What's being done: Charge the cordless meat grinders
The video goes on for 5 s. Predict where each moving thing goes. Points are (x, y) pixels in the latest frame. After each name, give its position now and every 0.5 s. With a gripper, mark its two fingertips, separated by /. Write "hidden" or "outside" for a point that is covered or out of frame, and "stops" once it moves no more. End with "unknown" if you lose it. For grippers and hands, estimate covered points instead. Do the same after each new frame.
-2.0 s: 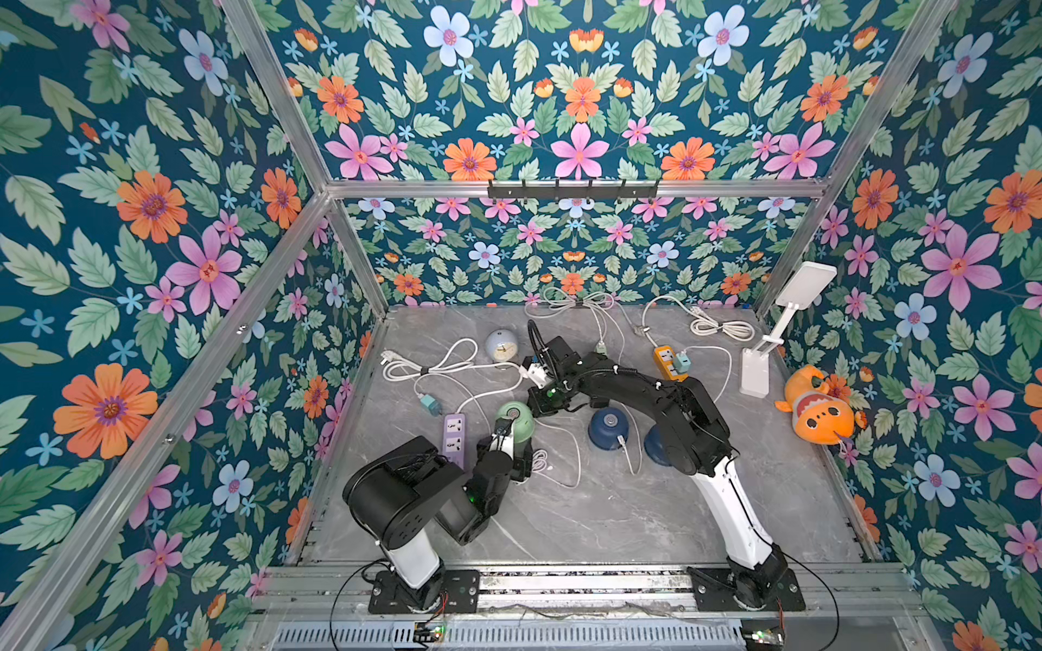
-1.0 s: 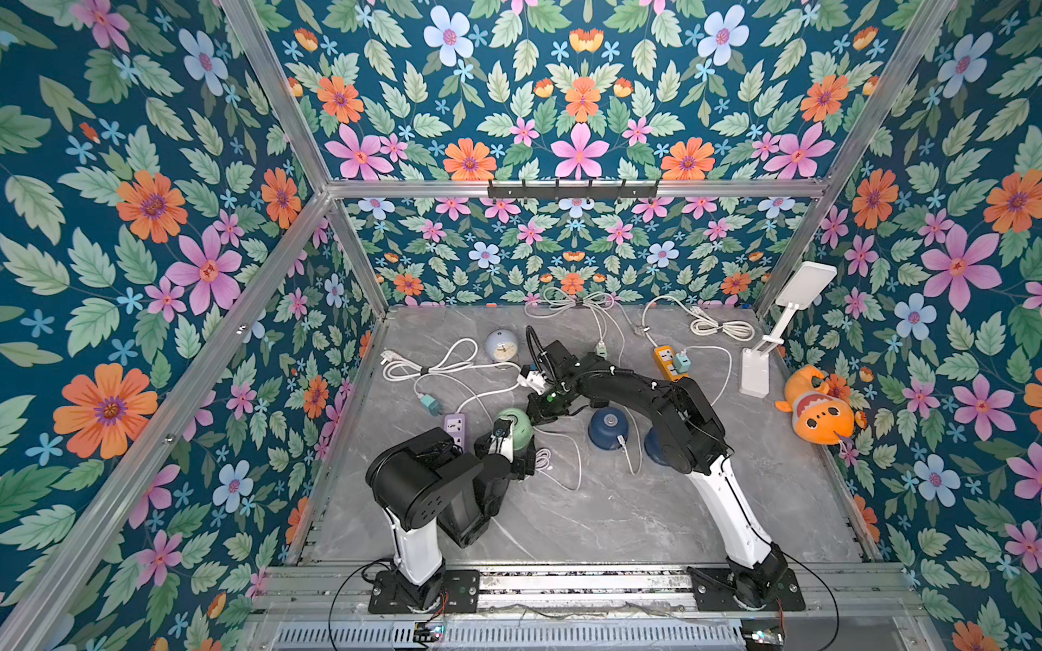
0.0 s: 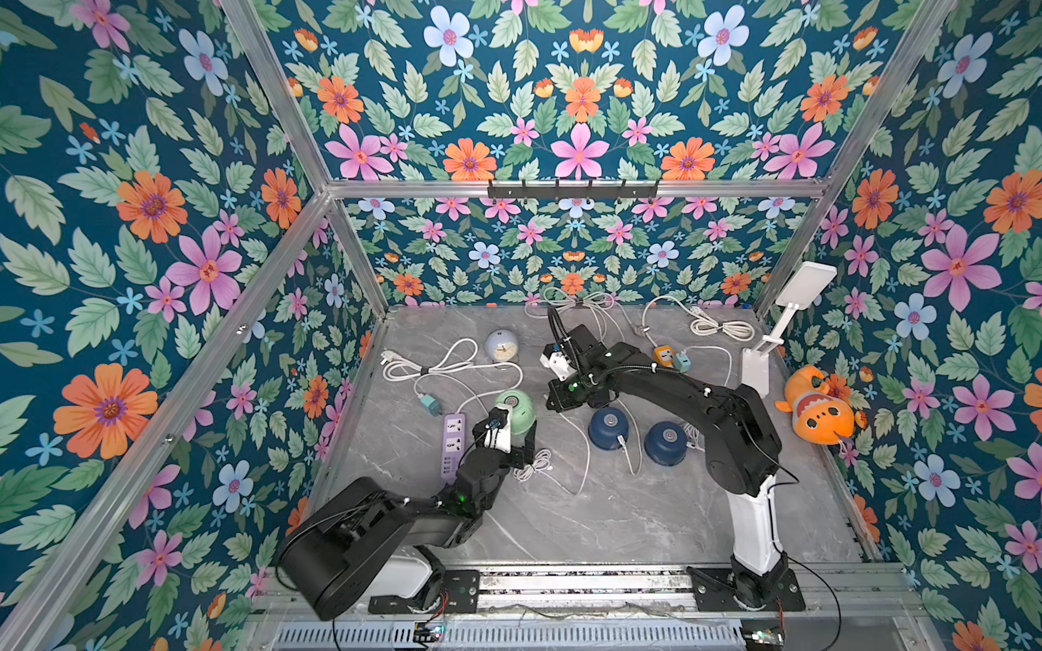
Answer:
green cordless meat grinder: (515, 410) (519, 392) (523, 373) stops
robot's left gripper: (498, 413)/(533, 421) (503, 378)/(539, 392) (505, 365)/(541, 383) (505, 363)/(539, 382) (501, 362)/(537, 380) (503, 362)/(538, 381) (504, 365)/(538, 384) stops
robot's right gripper: (548, 406)/(550, 406) (568, 397)/(569, 396) (566, 399)/(568, 397) (554, 394)/(556, 392) (555, 397)/(557, 395) (551, 397)/(553, 396) (551, 396)/(553, 394) (550, 392)/(552, 390) (548, 394)/(550, 392) (548, 393)/(550, 392) (537, 388)/(539, 387)

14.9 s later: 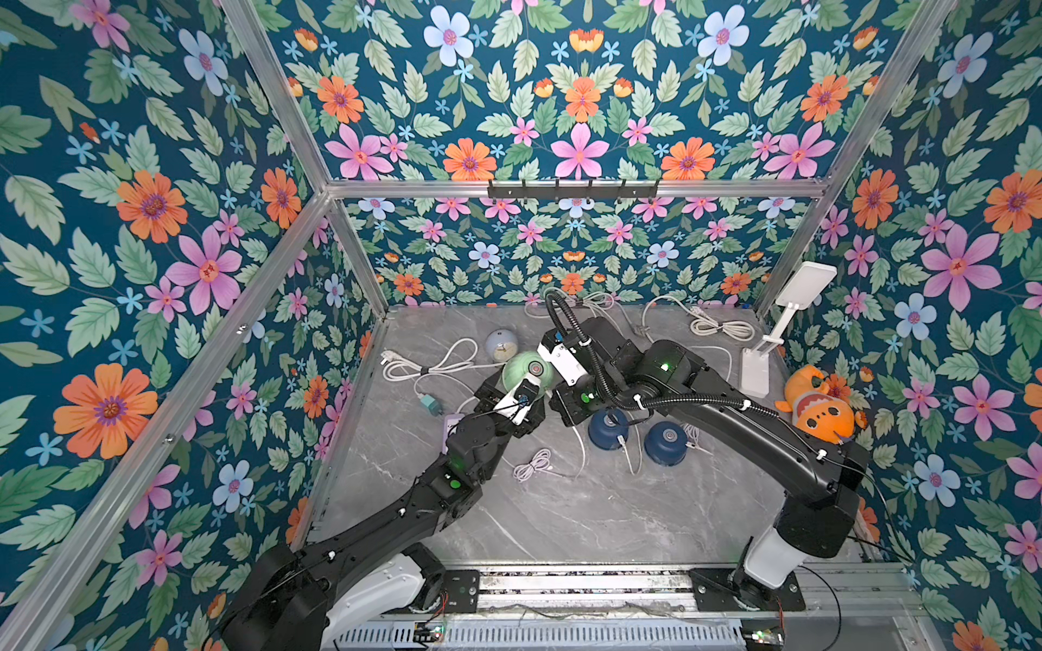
green cordless meat grinder: (527, 374) (527, 375) (527, 376) (527, 376) (529, 377) (531, 376) (530, 376) (530, 378) (532, 381) (533, 386) (537, 395)
robot's left gripper: (507, 367)/(541, 389) (507, 369)/(541, 391) (507, 370)/(541, 392) (507, 372)/(541, 394) (508, 374)/(542, 395) (510, 374)/(544, 395) (511, 374)/(545, 396) (509, 376)/(543, 398) (511, 379)/(545, 400) (511, 382)/(545, 404) (516, 390)/(548, 412)
robot's right gripper: (552, 405)/(554, 403) (551, 404)/(553, 403) (554, 402)/(556, 401) (552, 404)/(555, 403) (553, 403)/(555, 402) (557, 398)/(559, 397) (555, 400)/(557, 399) (553, 400)/(556, 399) (556, 400)/(558, 399) (558, 404)/(561, 403) (557, 410)/(575, 401)

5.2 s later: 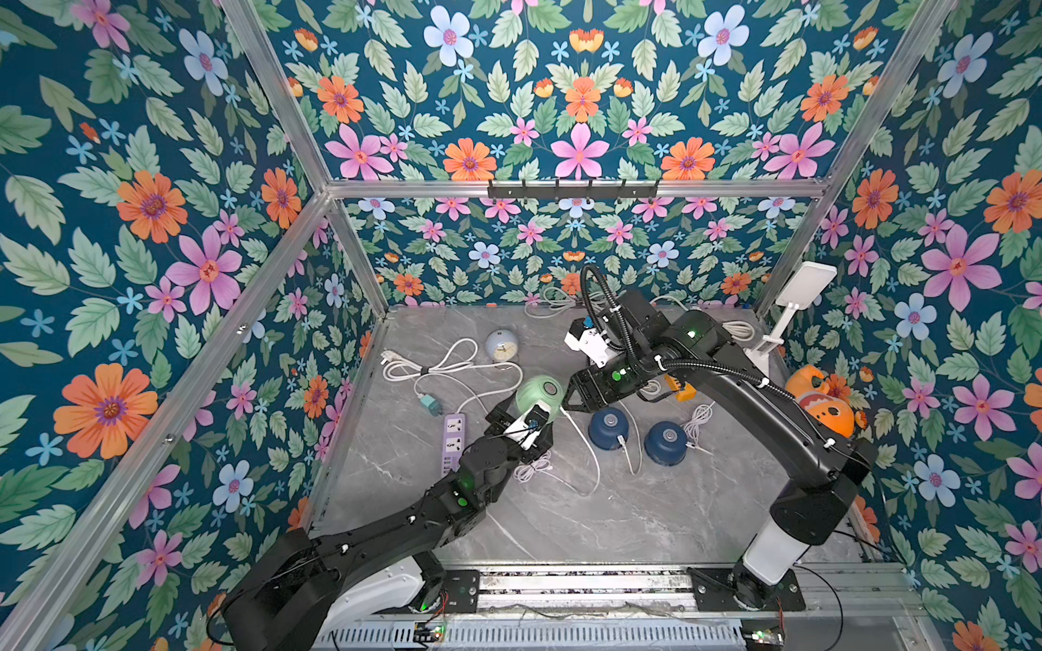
green cordless meat grinder: (539, 399) (541, 407) (542, 415) (547, 422) (547, 423) (546, 424) (543, 425) stops
robot's left gripper: (518, 393)/(549, 416) (523, 402)/(554, 423) (524, 410)/(555, 429) (529, 411)/(559, 430) (529, 411)/(559, 429) (528, 409)/(559, 424) (524, 412)/(559, 428) (518, 419)/(554, 434) (512, 410)/(551, 422) (524, 403)/(551, 405) (583, 475)/(611, 492)
robot's right gripper: (565, 406)/(590, 395) (564, 410)/(592, 401) (549, 393)/(578, 392) (538, 408)/(568, 406) (538, 410)/(565, 408) (535, 405)/(563, 402) (535, 407)/(562, 404) (536, 414)/(563, 410) (556, 407)/(584, 402) (605, 463)/(626, 459) (626, 466)/(646, 466)

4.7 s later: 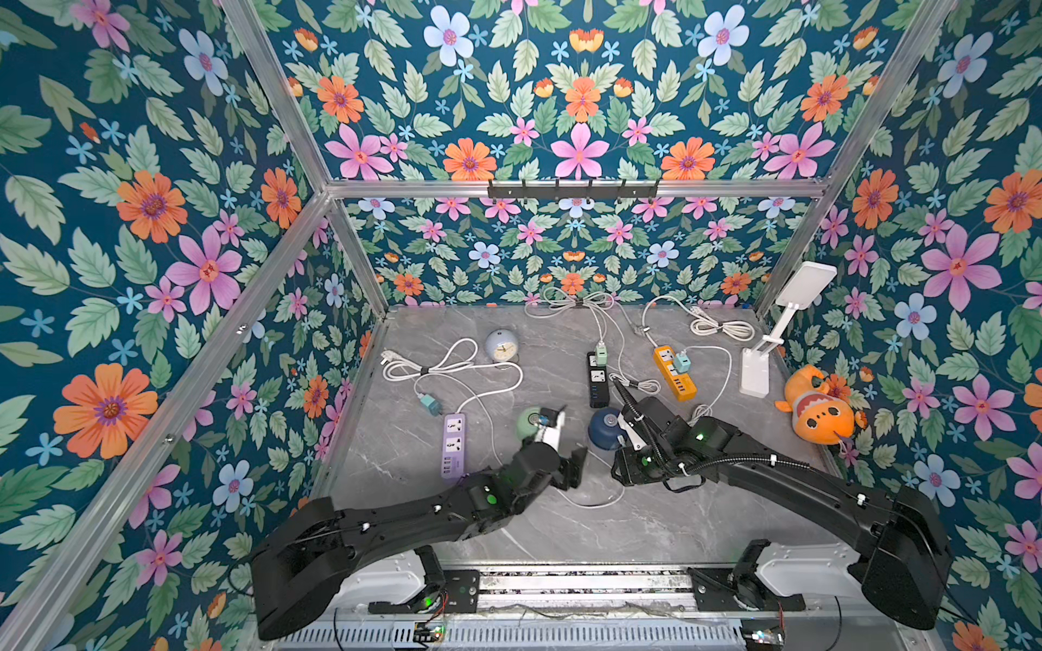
white charging cable: (570, 477) (567, 475) (563, 474) (557, 469) (550, 457) (554, 451) (558, 446) (580, 436) stops
robot's left gripper: (554, 440)/(586, 451) (596, 479)/(620, 497) (606, 497)/(620, 511) (594, 480)/(595, 481) (574, 457)/(575, 458) (579, 449)/(580, 450) (584, 450)/(585, 451) (547, 417)/(578, 434) (538, 373)/(548, 363) (556, 369)/(558, 360) (557, 373)/(559, 363)
robot's right gripper: (612, 475)/(633, 472) (634, 464)/(655, 465) (636, 461)/(657, 462) (623, 452)/(648, 454) (580, 421)/(601, 428) (562, 426)/(577, 434) (569, 422)/(570, 423) (587, 399)/(588, 399) stops

